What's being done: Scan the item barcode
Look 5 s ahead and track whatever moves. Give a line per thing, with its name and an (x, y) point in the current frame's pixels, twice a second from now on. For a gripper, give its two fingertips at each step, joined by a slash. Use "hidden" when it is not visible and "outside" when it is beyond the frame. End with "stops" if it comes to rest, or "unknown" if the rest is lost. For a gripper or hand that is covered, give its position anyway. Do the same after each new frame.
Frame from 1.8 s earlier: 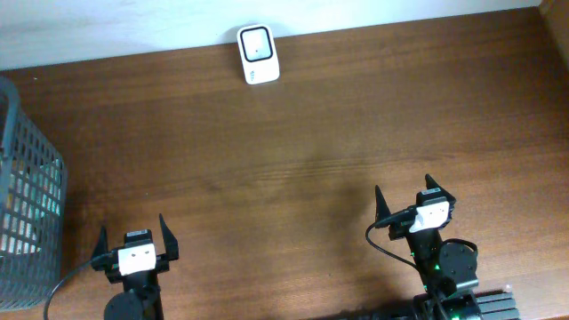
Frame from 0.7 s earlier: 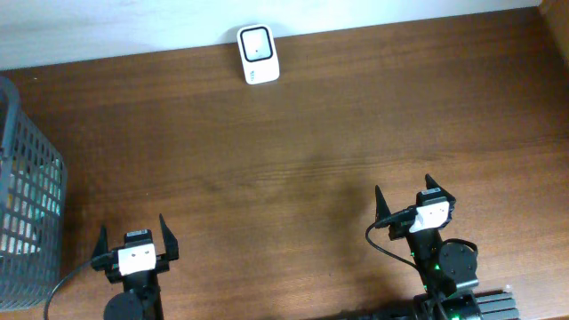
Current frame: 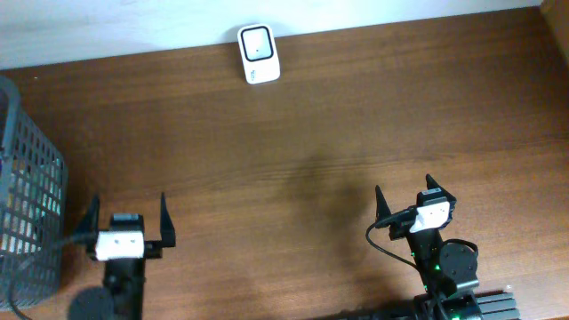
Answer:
pale yellow snack bag: hidden hidden hidden hidden hidden hidden hidden (106, 74) (218, 143) (228, 147) (238, 151)
left gripper: (96, 196)/(163, 193) outside outside outside outside outside outside (107, 106)/(101, 69) (222, 144)/(236, 140) outside outside

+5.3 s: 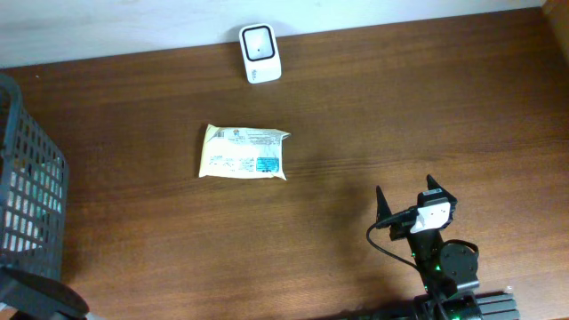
pale yellow snack bag: (244, 153) (244, 153) (244, 153) (244, 153) (244, 153) (268, 152) (302, 151) stops
white tube with gold cap: hidden hidden hidden hidden (175, 152) (211, 167) (242, 168) stops
left gripper: outside outside outside outside (171, 151)/(184, 141) (212, 170)/(225, 162) (205, 126)/(209, 101) outside outside outside outside

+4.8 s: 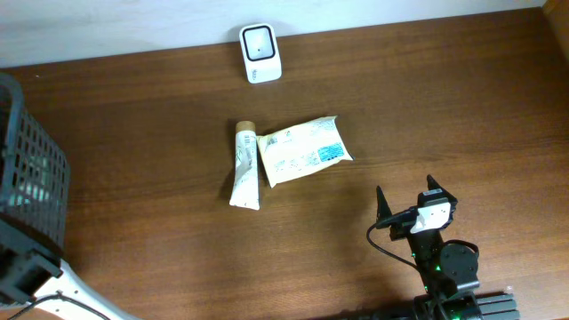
orange spaghetti packet: hidden hidden hidden hidden hidden hidden hidden hidden hidden (152, 133) (186, 166)
left gripper: outside outside (213, 180)/(229, 170) (176, 96)/(172, 62) outside outside outside outside outside (150, 138)/(159, 117) (151, 125)/(155, 101)

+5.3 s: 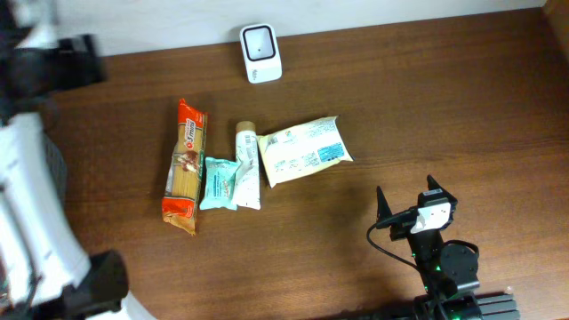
pale yellow snack bag: (303, 149) (303, 149) (303, 149) (303, 149) (303, 149) (303, 149) (303, 149) (313, 144) (322, 139) stops
white tube with gold cap: (244, 167) (244, 167) (244, 167) (244, 167) (244, 167) (244, 167) (244, 167) (260, 162) (274, 158) stops
teal wipes packet: (220, 184) (220, 184) (220, 184) (220, 184) (220, 184) (220, 184) (220, 184) (239, 182) (256, 180) stops
orange spaghetti packet: (186, 166) (186, 166) (186, 166) (186, 166) (186, 166) (186, 166) (186, 166) (205, 161) (221, 158) stops
small green tissue pack: hidden hidden hidden hidden hidden hidden (125, 182) hidden (181, 178) stops
left gripper: (100, 78)/(92, 37) outside outside outside outside outside (125, 177)/(142, 167) (181, 183)/(193, 171) (211, 176)/(217, 156) (159, 169)/(156, 140) (69, 162)/(54, 126)

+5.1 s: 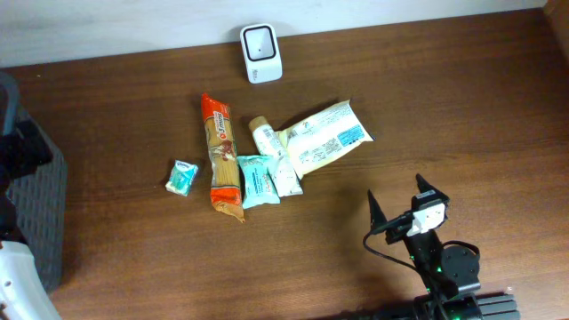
pale yellow snack bag: (324, 138) (324, 138) (324, 138) (324, 138) (324, 138) (320, 150) (325, 123) (312, 100) (292, 57) (271, 12) (273, 21)
right gripper: (369, 189)/(418, 174) (358, 166)/(360, 142) (364, 120)/(356, 107) (351, 124)/(344, 117) (330, 139)/(325, 133) (334, 148)/(329, 144) (342, 118)/(337, 114) (337, 102)/(330, 92) (315, 64)/(309, 53) (288, 23)/(283, 14) (282, 26)/(276, 19)

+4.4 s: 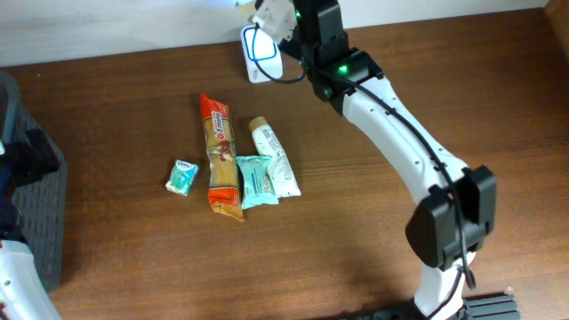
pale yellow snack bag: (271, 11) (272, 19) (274, 28) (311, 56) (363, 93) (402, 124) (392, 127) stops
white tube with gold cap: (275, 158) (275, 158) (275, 158) (275, 158) (275, 158) (275, 158) (275, 158) (279, 158) (300, 158) (310, 158) (304, 159)
right gripper: (289, 22)/(284, 13) (283, 25)/(278, 18) (277, 28)/(271, 23) (320, 52)/(313, 48) (378, 85)/(372, 81) (418, 111)/(411, 107) (369, 124)/(361, 117) (294, 170)/(291, 164) (300, 171)/(309, 164) (303, 171)/(316, 161) (299, 170)/(307, 151)

